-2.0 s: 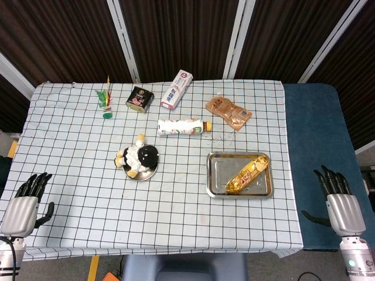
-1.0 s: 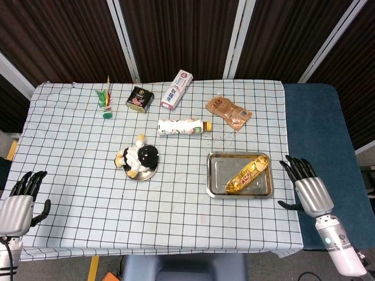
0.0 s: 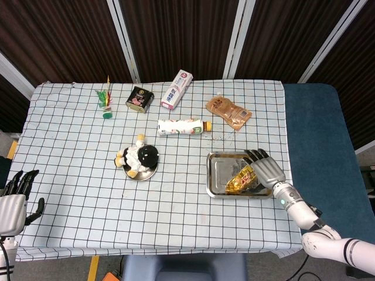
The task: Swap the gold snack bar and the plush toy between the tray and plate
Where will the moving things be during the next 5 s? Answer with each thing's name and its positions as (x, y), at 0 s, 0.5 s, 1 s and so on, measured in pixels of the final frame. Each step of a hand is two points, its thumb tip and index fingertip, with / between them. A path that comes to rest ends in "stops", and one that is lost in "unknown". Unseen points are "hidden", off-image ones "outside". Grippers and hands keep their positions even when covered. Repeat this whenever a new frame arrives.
gold snack bar: (248, 174) (247, 175) (236, 170) (203, 161) (191, 153) (187, 156) stops
left robot hand: (42, 198)/(39, 170) (41, 198)/(37, 170) (41, 199)/(38, 171) (40, 199)/(37, 172) (37, 198)/(33, 172) (37, 198)/(34, 172) (43, 197)/(41, 171) (55, 196)/(55, 169) (92, 188)/(95, 160) (121, 179)/(126, 152) (131, 173)/(136, 146)
right robot hand: (248, 189)/(244, 158) (247, 186)/(243, 160) (237, 179)/(235, 155) (205, 170)/(200, 146) (194, 161)/(188, 139) (193, 165)/(183, 138) (226, 175)/(219, 139) (295, 195)/(303, 155) (309, 204)/(323, 163) (306, 206)/(321, 165) (305, 206)/(319, 165)

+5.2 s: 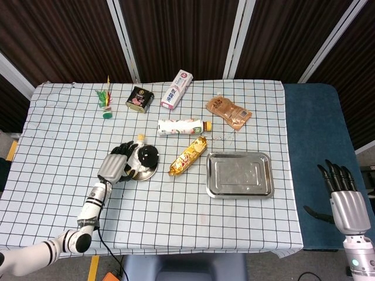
black and white plush toy: (138, 157) (141, 153) (141, 153) (141, 156) (147, 175) (155, 192) (159, 195) stops
left robot hand: (134, 172)/(138, 145) (140, 167)/(144, 140) (140, 164)/(142, 142) (139, 165)/(139, 147) (142, 185)/(143, 165) (149, 203)/(152, 182) (152, 203)/(157, 181) (150, 197)/(155, 171) (154, 173)/(158, 145) (173, 176)/(178, 149) (188, 180)/(193, 154)
right robot hand: (304, 207)/(318, 165) (304, 207)/(317, 165) (303, 207)/(316, 165) (302, 207)/(315, 165) (302, 208)/(315, 166) (301, 208)/(315, 167) (302, 208)/(315, 167) (302, 209)/(315, 167) (299, 214)/(310, 172) (304, 212)/(318, 171) (309, 210)/(327, 170)

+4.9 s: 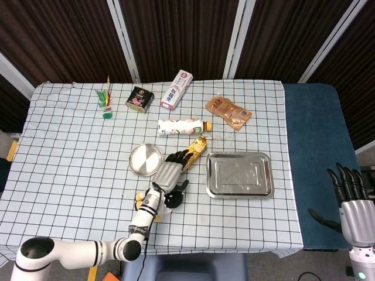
gold snack bar: (188, 156) (188, 154) (190, 156) (188, 154) (171, 150) (146, 153) (141, 157) (137, 157) stops
left robot hand: (187, 181)/(193, 154) (190, 179)/(195, 153) (187, 172)/(190, 146) (183, 168)/(185, 146) (165, 165)/(167, 145) (142, 167)/(141, 148) (134, 171)/(134, 150) (125, 173)/(128, 149) (72, 193)/(74, 171) (56, 197)/(57, 176) (59, 199)/(59, 178)
right robot hand: (309, 210)/(328, 170) (308, 210)/(326, 169) (307, 210)/(324, 169) (307, 210)/(323, 169) (306, 209)/(322, 168) (305, 209)/(321, 168) (304, 209)/(320, 168) (304, 210)/(319, 169) (287, 215)/(291, 173) (236, 207)/(223, 168) (201, 219)/(181, 183)

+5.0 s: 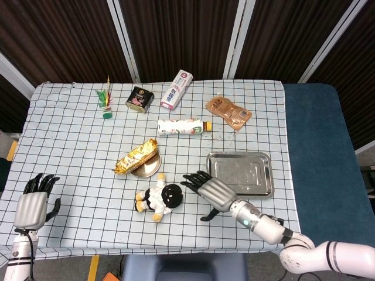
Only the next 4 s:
black and white plush toy: (160, 198) (159, 197) (159, 195) (164, 190) (186, 183) (238, 174) (254, 179) stops
right robot hand: (201, 219)/(181, 183) (183, 226)/(163, 192) (176, 211)/(163, 184) (177, 201)/(168, 178) (199, 196)/(191, 172) (251, 190)/(245, 163) (264, 196)/(261, 166) (274, 198)/(274, 158) (304, 197)/(322, 157)

